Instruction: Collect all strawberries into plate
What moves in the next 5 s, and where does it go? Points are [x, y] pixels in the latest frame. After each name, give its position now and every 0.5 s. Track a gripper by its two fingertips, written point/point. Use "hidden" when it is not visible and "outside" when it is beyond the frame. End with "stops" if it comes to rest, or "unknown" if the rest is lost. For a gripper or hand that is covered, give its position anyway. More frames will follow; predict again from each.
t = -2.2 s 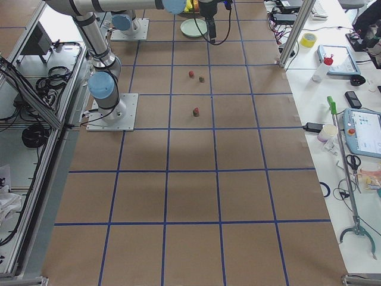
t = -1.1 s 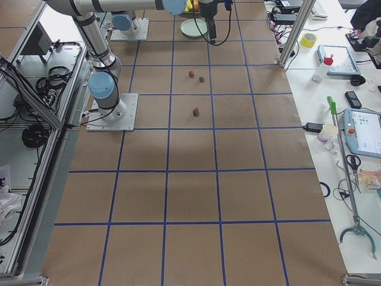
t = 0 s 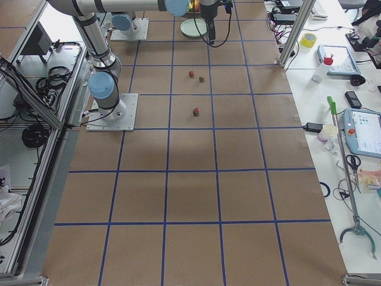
red strawberry: [191, 74] [191, 74] [191, 74] [191, 74] [191, 74] [191, 74] [191, 74] [191, 74] [191, 74] [192, 64] [194, 52]
robot's right gripper: [209, 32]/[212, 44] [209, 31]/[212, 44] [209, 31]/[212, 44] [209, 32]/[210, 45] [209, 47]/[206, 58] [199, 65]/[195, 75] [195, 68]/[191, 78] [194, 72]/[190, 80] [193, 74]/[191, 79] [199, 63]/[198, 67] [200, 50]/[198, 54]

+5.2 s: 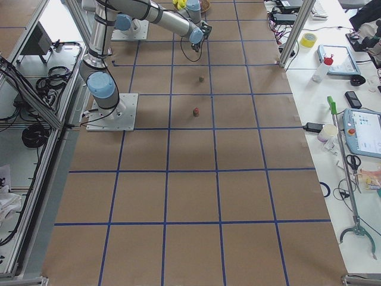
dark red-green strawberry: [201, 79] [201, 79] [201, 79] [201, 79] [201, 79] [201, 79] [201, 77] [200, 70] [199, 63] [194, 58] [188, 56]
robot's right gripper: [199, 49]/[197, 53] [197, 45]/[193, 53] [204, 46]/[200, 56] [208, 66]/[207, 76] [201, 74]/[204, 84] [198, 73]/[203, 83] [198, 75]/[204, 84] [200, 78]/[202, 82] [201, 69]/[202, 73] [193, 55]/[193, 58] [190, 56]/[190, 60]

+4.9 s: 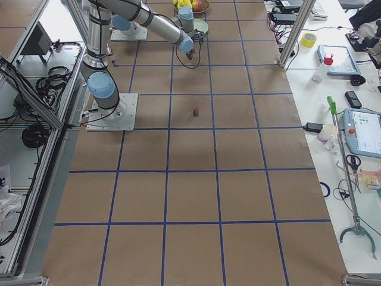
red strawberry: [196, 111] [196, 111] [196, 111] [196, 111] [196, 111] [196, 111] [196, 111] [196, 111] [198, 107] [202, 97] [206, 69]
robot's right gripper: [190, 56]/[190, 60] [192, 49]/[192, 59] [203, 65]/[204, 76] [203, 94]/[202, 105] [199, 104]/[197, 116] [196, 105]/[195, 117] [197, 107]/[195, 116] [196, 109]/[195, 116] [197, 110]/[196, 115] [204, 97]/[203, 102] [208, 68]/[207, 72]

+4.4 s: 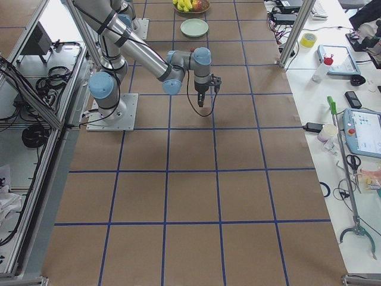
red strawberry: [201, 104] [205, 76] [204, 63] [202, 59] [200, 56] stops
robot's left gripper: outside outside outside outside outside outside outside outside/[199, 4] [196, 13]/[197, 21] [194, 32]/[195, 38] [192, 42]/[193, 48]
robot's right gripper: [202, 103]/[201, 107] [209, 74]/[207, 79] [206, 55]/[205, 59] [200, 53]/[199, 57] [198, 51]/[195, 59] [202, 50]/[200, 60] [215, 53]/[214, 65] [222, 29]/[222, 42] [211, 24]/[216, 37] [205, 25]/[209, 38] [201, 25]/[204, 37]

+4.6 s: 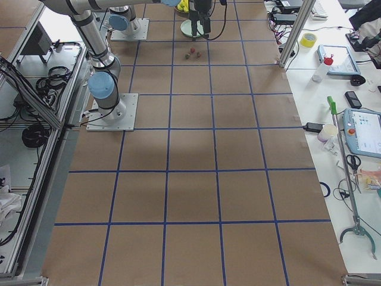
robot's left gripper: [193, 36]/[194, 42] [192, 44]/[193, 50] [192, 49]/[193, 54] [192, 51]/[193, 53] [201, 35]/[202, 37] [200, 17]/[201, 20] [198, 22]/[199, 25] [195, 21]/[196, 27] [201, 17]/[202, 25] [206, 30]/[209, 36] [202, 45]/[205, 51]

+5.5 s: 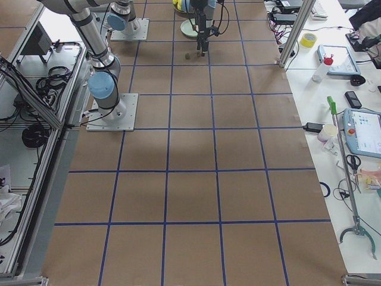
red strawberry: [199, 54] [199, 54] hidden hidden hidden [195, 31] [194, 32] hidden hidden hidden hidden
robot's left gripper: [198, 51]/[203, 57] [196, 56]/[199, 59] [200, 53]/[202, 55] [205, 39]/[207, 42] [199, 26]/[200, 29] [193, 25]/[195, 31] [200, 25]/[203, 33] [194, 40]/[199, 48] [185, 49]/[193, 57] [184, 54]/[190, 60] [186, 56]/[189, 59]

